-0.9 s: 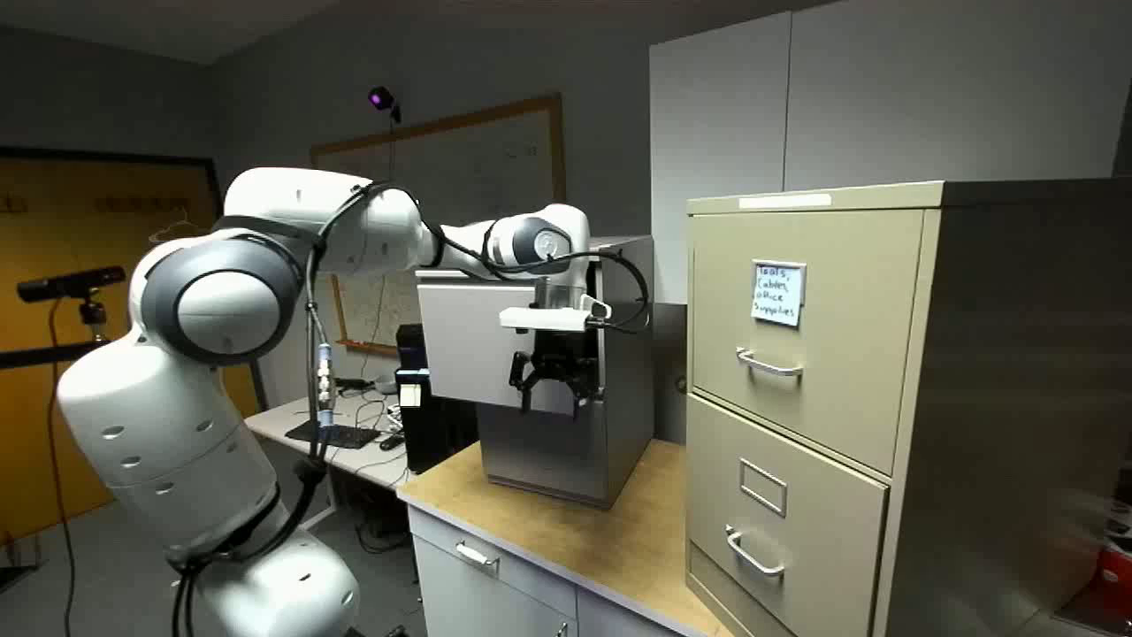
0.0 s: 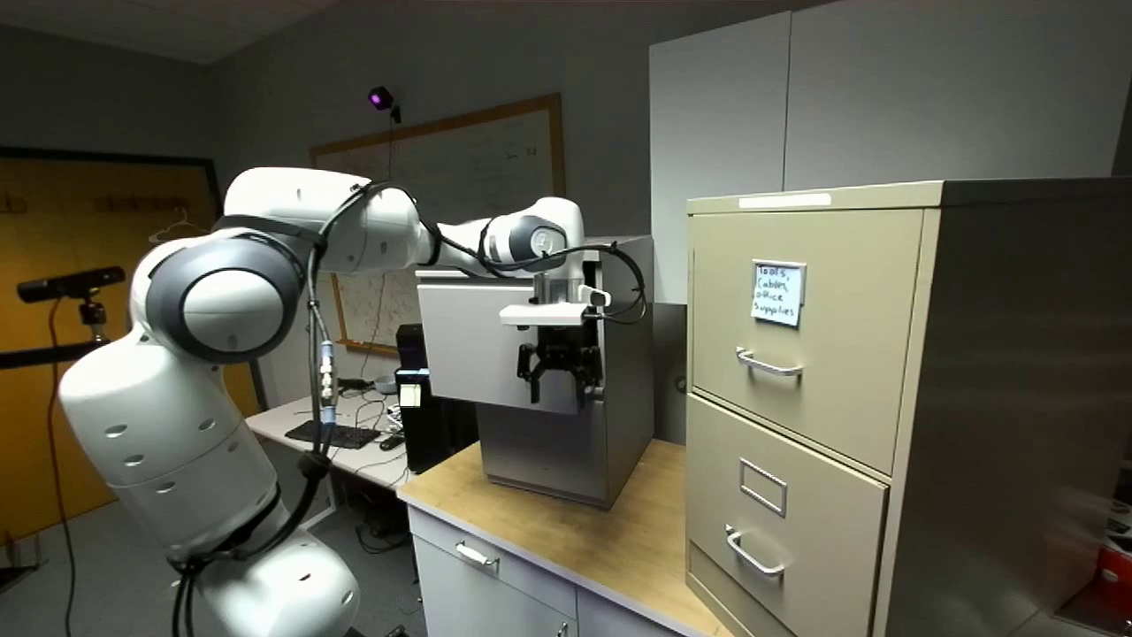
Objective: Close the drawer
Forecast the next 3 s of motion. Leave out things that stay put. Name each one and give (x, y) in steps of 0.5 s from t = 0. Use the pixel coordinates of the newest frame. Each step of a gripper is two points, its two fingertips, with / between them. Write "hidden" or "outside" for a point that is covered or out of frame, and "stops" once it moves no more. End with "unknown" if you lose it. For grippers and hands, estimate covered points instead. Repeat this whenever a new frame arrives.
grey cabinet drawer: (506, 338) (506, 338) (507, 338) (513, 336) (519, 332) (525, 330) (531, 327)
gripper: (584, 405)/(538, 402) (577, 362)/(552, 363) (554, 322)/(553, 322) (553, 294)/(553, 294) (559, 278)/(559, 278) (567, 278)/(567, 278) (578, 274)/(577, 274)

